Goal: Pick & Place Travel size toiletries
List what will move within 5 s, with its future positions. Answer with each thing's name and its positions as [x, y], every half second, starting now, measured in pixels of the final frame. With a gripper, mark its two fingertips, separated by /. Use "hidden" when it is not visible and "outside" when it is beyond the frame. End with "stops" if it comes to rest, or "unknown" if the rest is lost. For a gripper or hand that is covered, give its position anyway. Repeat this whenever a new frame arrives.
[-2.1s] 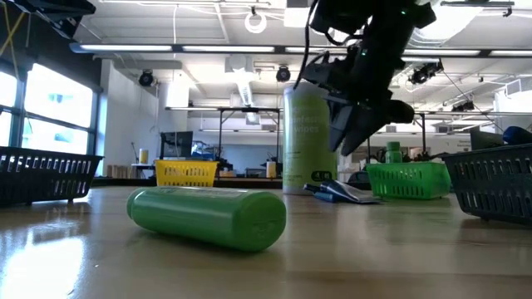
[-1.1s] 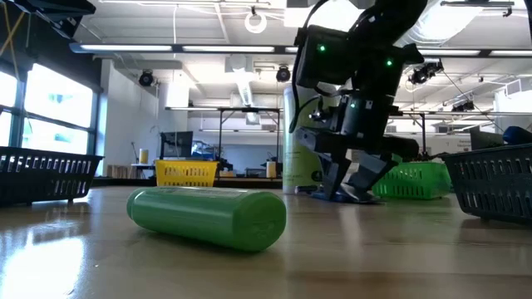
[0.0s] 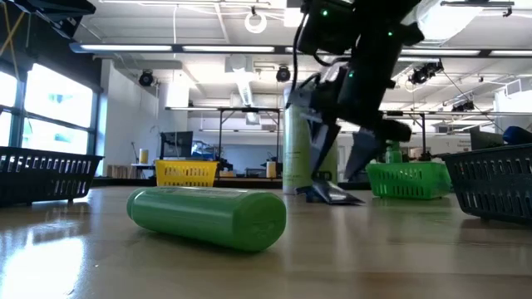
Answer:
silver and blue tube: [334, 193] [334, 193] [334, 193] [333, 184] [332, 176] [321, 151] [273, 59] [244, 1] hidden hidden hidden
robot's left gripper: [97, 11]/[96, 10] [97, 11]/[96, 10] [96, 12]/[95, 11] [96, 12]/[95, 11] [96, 12]/[95, 11] [96, 12]/[95, 11] [100, 2]/[99, 1] outside outside outside outside
robot's right gripper: [315, 173]/[346, 179] [315, 170]/[342, 174] [314, 186]/[341, 190] [316, 198]/[341, 200] [324, 199]/[339, 200] [320, 168]/[331, 172] [257, 49]/[265, 62] outside outside outside outside

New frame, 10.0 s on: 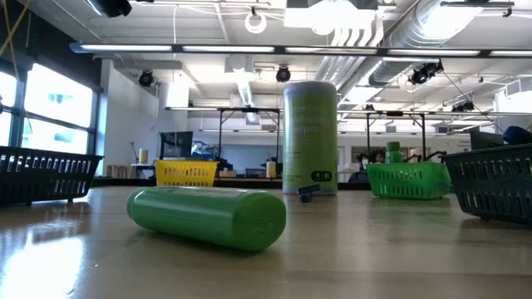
silver and blue tube: hidden hidden hidden [151, 1] [176, 0] [96, 37] [52, 69] [45, 97] [53, 117] [24, 111] [8, 107]
robot's left gripper: outside outside outside outside outside [95, 26]/[95, 26] [35, 61]/[35, 61] [46, 70]/[46, 70] [65, 103]/[65, 103] [37, 83]/[37, 83] outside/[0, 97]

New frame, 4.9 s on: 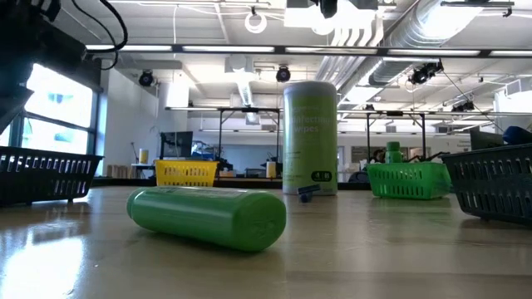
silver and blue tube: [8, 106] [8, 108] [14, 132] [26, 140] [33, 145] stops
robot's left gripper: [3, 95]/[3, 95] outside outside/[2, 94] [7, 88]/[12, 73] outside [145, 4]/outside [150, 10]/outside [151, 17]/[150, 4] [150, 18]/[149, 6] [146, 30]/[144, 20] [145, 33]/[144, 24]
robot's right gripper: outside outside outside outside outside outside outside outside outside [287, 22]/[287, 22] [321, 120]/[321, 120]

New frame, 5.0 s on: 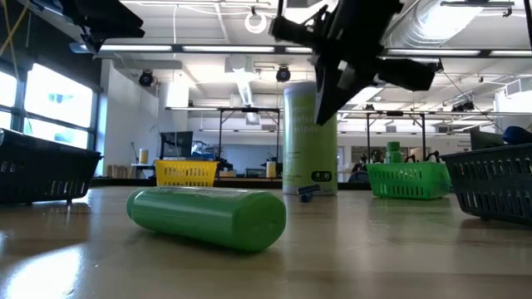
blue disposable razor: [308, 194] [308, 194] [308, 194] [308, 194] [308, 194] [308, 194] [304, 194] [300, 194] [341, 147] [393, 90] [445, 32]
robot's right gripper: [321, 120]/[321, 120] [320, 167]/[320, 167] [301, 170]/[304, 170] [282, 163]/[319, 171] [284, 173]/[315, 179] [286, 196]/[316, 201] [298, 201]/[313, 203] [301, 200]/[305, 201] [292, 160]/[296, 161] [317, 73]/[320, 76] outside

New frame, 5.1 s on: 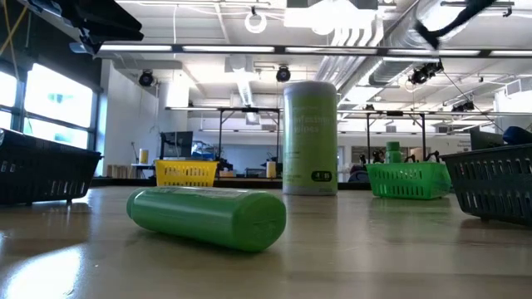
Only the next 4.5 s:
blue disposable razor: [455, 21] [514, 51] hidden hidden hidden hidden hidden hidden hidden hidden
robot's right gripper: outside outside outside outside outside [412, 32]/[417, 40] [328, 6]/[331, 14] [312, 3]/[316, 11] outside outside

